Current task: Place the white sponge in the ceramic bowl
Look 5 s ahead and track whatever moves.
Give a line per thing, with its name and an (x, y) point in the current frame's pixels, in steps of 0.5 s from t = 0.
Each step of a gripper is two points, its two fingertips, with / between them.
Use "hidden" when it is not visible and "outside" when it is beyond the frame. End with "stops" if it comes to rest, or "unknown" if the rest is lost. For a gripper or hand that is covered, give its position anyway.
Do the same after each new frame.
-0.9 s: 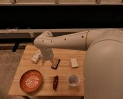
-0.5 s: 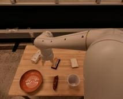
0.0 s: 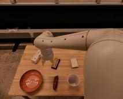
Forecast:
robot's right gripper: (43, 65)/(55, 64) (43, 65)/(55, 64) (43, 65)/(55, 64) (44, 65)/(56, 63) (54, 59)/(64, 58) (66, 56)/(76, 55) (69, 60)/(79, 60) (69, 62)/(78, 62) (70, 62)/(79, 62) (70, 63)/(79, 63) (70, 63)/(79, 63)

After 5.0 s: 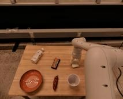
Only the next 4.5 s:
white sponge: (75, 63) (74, 63) (72, 64) (64, 66) (55, 71) (45, 76) (38, 79) (34, 80) stops
robot's right gripper: (70, 63)/(79, 63) (72, 64)/(77, 64) (72, 62)/(72, 62) (64, 64)/(64, 64) (54, 71)/(55, 71) (43, 77)/(44, 77) (34, 82)/(39, 77) (28, 87)/(37, 75) (27, 84)/(37, 73) (32, 73)/(41, 63)

